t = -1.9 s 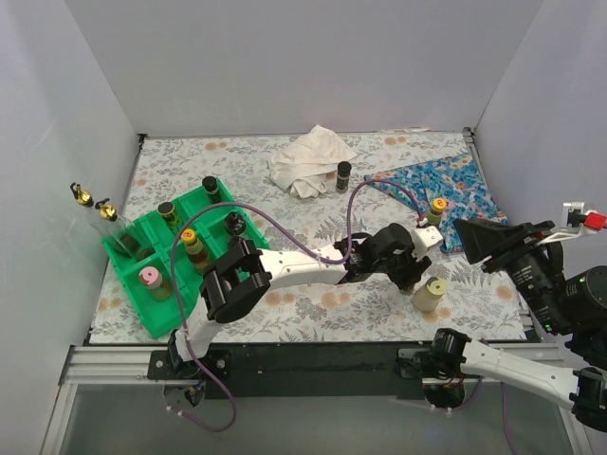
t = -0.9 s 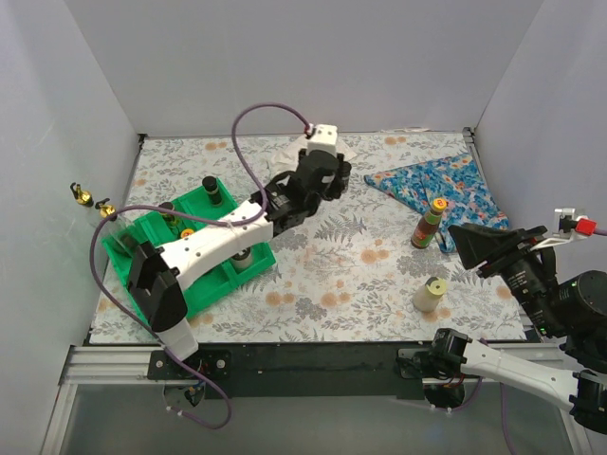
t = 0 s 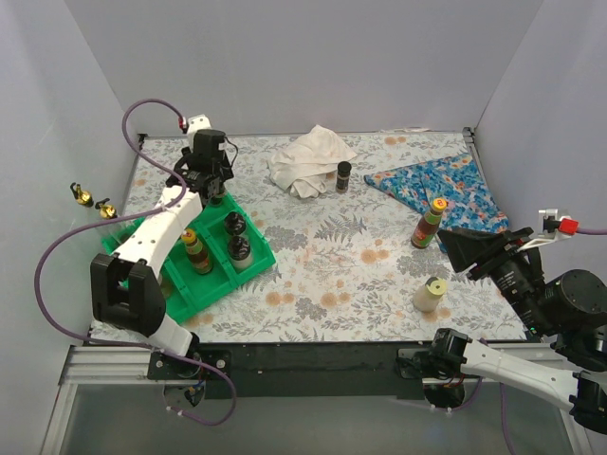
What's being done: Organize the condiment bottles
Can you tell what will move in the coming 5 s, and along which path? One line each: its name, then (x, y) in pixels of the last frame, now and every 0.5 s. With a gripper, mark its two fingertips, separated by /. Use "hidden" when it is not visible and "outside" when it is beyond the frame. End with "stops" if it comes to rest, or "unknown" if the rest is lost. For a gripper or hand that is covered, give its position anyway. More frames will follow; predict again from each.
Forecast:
brown spice jar with dark label: (216, 193) hidden hidden hidden hidden (202, 211) stops
robot's left gripper: (206, 173)/(221, 168) (198, 182)/(212, 177) (204, 191)/(218, 187) (208, 189)/(222, 186) (207, 193)/(228, 188) (203, 172)/(230, 165) (195, 180)/(221, 172) (207, 203)/(210, 202) (209, 213)/(211, 212) (206, 211)/(208, 210) (205, 210)/(206, 210)

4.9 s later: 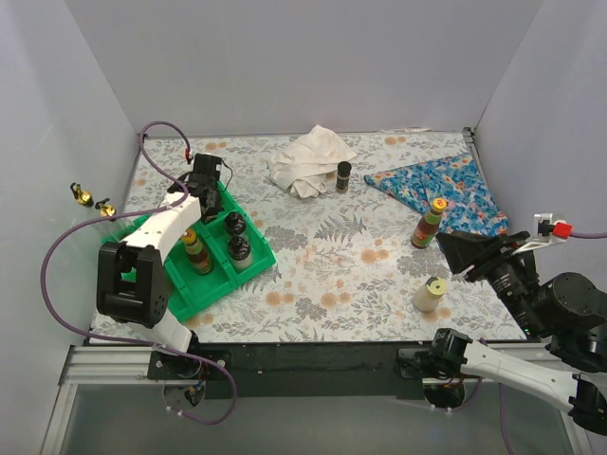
brown spice jar with dark label: (202, 211) (202, 211) (202, 211) (202, 211) (202, 211) (203, 210) (206, 206) (215, 178) (233, 155) (267, 210) (269, 223)
robot's left gripper: (205, 212)/(207, 211) (193, 199)/(209, 194) (195, 206)/(206, 198) (199, 216)/(209, 208) (205, 222)/(217, 213) (204, 221)/(212, 215) (199, 211)/(207, 204) (195, 193)/(205, 187) (229, 160)/(239, 159) (261, 214)/(265, 217) (264, 224)/(266, 228)
robot's right gripper: (440, 231)/(453, 230) (436, 231)/(450, 229) (441, 229)/(456, 228) (445, 229)/(460, 228) (446, 229)/(461, 227) (448, 228)/(462, 227) (448, 228)/(462, 227) (431, 224)/(449, 222) (333, 216)/(360, 203) (309, 204)/(325, 189) (286, 213)/(296, 201)

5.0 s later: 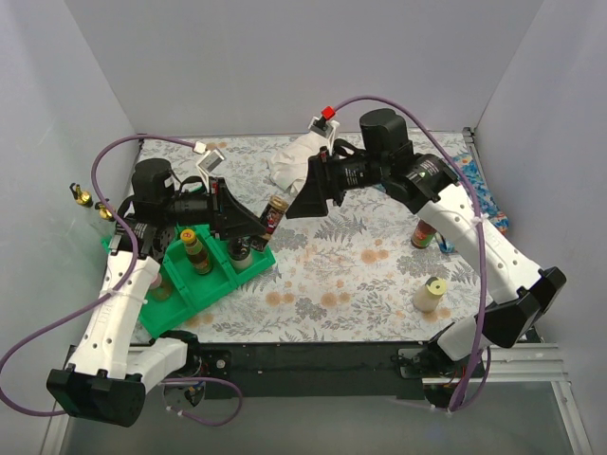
brown spice jar with dark label: (269, 224) (268, 225) (268, 223) (279, 205) (281, 179) (279, 175) (277, 172) (275, 170) (274, 168) (239, 161) (214, 182)
robot's left gripper: (264, 224)/(266, 228) (265, 226)/(266, 230) (265, 222)/(267, 229) (256, 198)/(268, 208) (262, 195)/(265, 199) (261, 188)/(261, 190) (261, 188)/(261, 190) (259, 185)/(260, 185) (258, 182)/(259, 181) (225, 153)/(237, 147) (196, 182)/(211, 179)
robot's right gripper: (286, 213)/(296, 201) (271, 216)/(274, 211) (271, 214)/(275, 209) (287, 198)/(291, 193) (293, 174)/(296, 171) (293, 171)/(296, 169) (290, 167)/(293, 166) (288, 176)/(291, 174) (289, 178)/(294, 177) (320, 206)/(331, 198) (333, 219)/(350, 209)

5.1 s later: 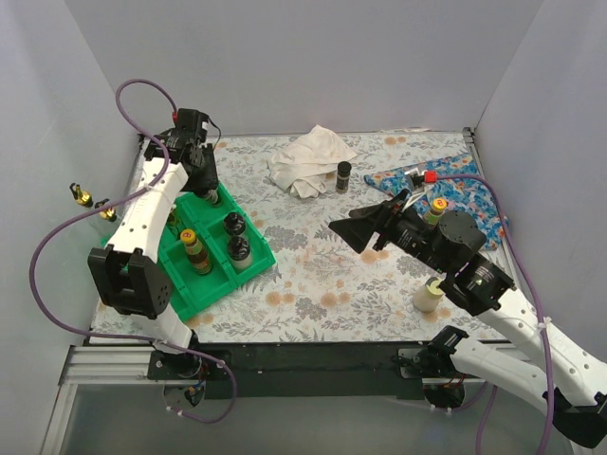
brown spice jar with dark label: (210, 192) (207, 204) stops
black-capped pepper shaker: (342, 177) (342, 177) (342, 177) (342, 177) (342, 177) (342, 177) (342, 177) (342, 177) (342, 177) (342, 176) (308, 159)
robot's left gripper: (194, 190)/(209, 187) (197, 202)/(211, 202) (200, 203)/(214, 203) (197, 203)/(214, 202) (192, 201)/(218, 199) (199, 159)/(232, 154) (325, 148)/(354, 156) (330, 169)/(351, 175) (337, 164)/(354, 170) (340, 165)/(351, 170) (313, 132)/(328, 135)
robot's right gripper: (332, 221)/(350, 211) (329, 222)/(348, 210) (324, 222)/(344, 211) (324, 221)/(344, 209) (325, 220)/(346, 208) (332, 223)/(354, 211) (358, 220)/(383, 207) (376, 215)/(403, 200) (379, 214)/(405, 198) (380, 215)/(406, 198) (384, 215)/(409, 199)

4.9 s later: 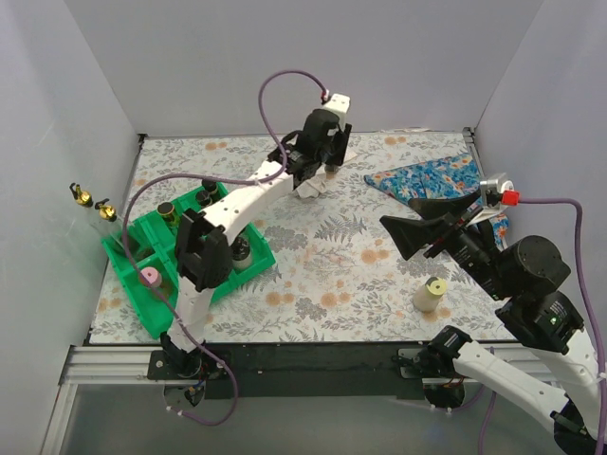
black-capped pepper shaker: (333, 159) (232, 160) (220, 182) (218, 193) (219, 201) stops
robot's left gripper: (327, 145)/(341, 149) (216, 144)/(231, 141) (204, 178)/(218, 175) (206, 179)/(220, 176) (209, 191)/(223, 189) (210, 196)/(224, 194) (209, 196)/(226, 193) (207, 169)/(234, 165) (227, 165)/(257, 161) (237, 205)/(264, 205) (240, 203)/(265, 205)
robot's right gripper: (383, 215)/(409, 199) (384, 219)/(406, 203) (387, 222)/(406, 207) (387, 222)/(407, 207) (383, 222)/(404, 208) (380, 221)/(401, 208) (379, 221)/(400, 207) (375, 220)/(398, 208) (394, 218)/(430, 220) (433, 201)/(468, 208) (426, 201)/(448, 204)

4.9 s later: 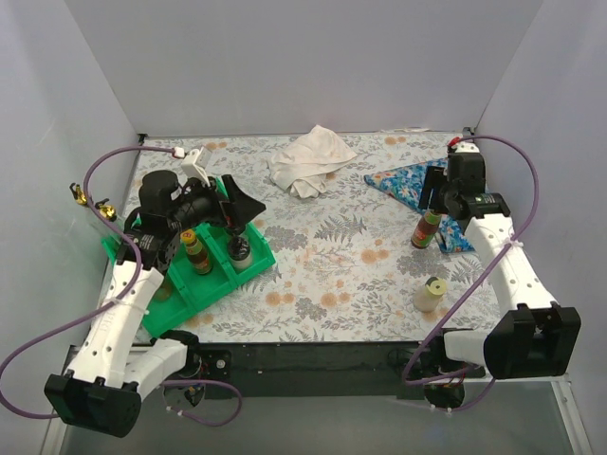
red sauce bottle with yellow cap: (428, 225) (427, 226) (357, 249) (326, 270) (326, 272) (326, 272) (326, 272) (296, 278) (252, 286) hidden hidden
robot's left gripper: (241, 204)/(265, 205) (239, 201)/(264, 205) (230, 206)/(258, 208) (230, 209)/(258, 210) (265, 220)/(295, 225) (319, 241)/(348, 259) (326, 245)/(342, 254) (315, 257)/(327, 262) (237, 268)/(251, 267) (205, 251)/(219, 247) (195, 246)/(209, 242)
robot's right gripper: (426, 200)/(451, 203) (429, 207)/(442, 209) (355, 234)/(366, 229) (320, 258)/(331, 251) (321, 232)/(354, 216) (383, 218)/(416, 210) (387, 219)/(419, 211) (396, 219)/(429, 212) stops

